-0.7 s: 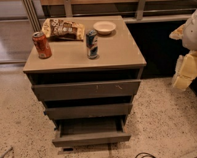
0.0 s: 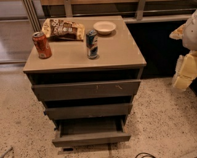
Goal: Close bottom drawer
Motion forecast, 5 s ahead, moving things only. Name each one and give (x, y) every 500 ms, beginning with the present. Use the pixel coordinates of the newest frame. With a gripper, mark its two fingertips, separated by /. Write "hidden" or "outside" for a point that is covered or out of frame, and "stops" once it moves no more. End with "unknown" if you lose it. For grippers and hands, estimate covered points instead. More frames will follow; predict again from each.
robot gripper with yellow fingers: (170, 36)/(174, 89) (155, 62)/(156, 90) (146, 78)/(146, 93) (140, 89)/(141, 99) (134, 100)/(135, 104) (124, 119)/(125, 122) (121, 124)/(122, 127) (121, 125)/(123, 129) (119, 128)/(122, 131) (118, 130)/(119, 133) (117, 134)/(119, 136)

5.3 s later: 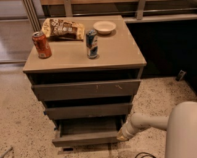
grey wooden drawer: (91, 132) (91, 132) (91, 132) (91, 132) (91, 132) (91, 131) (91, 130) (91, 128) (91, 125) (91, 123) (91, 123)
robot gripper with yellow fingers: (117, 137)/(118, 139) (114, 142)/(115, 144) (113, 143)/(114, 146) (112, 142)/(113, 145) (111, 140)/(111, 143) (110, 138)/(110, 141) (110, 136)/(110, 139) (109, 133)/(109, 135) (109, 128)/(109, 131) (108, 125)/(107, 128) (105, 124)/(104, 127)

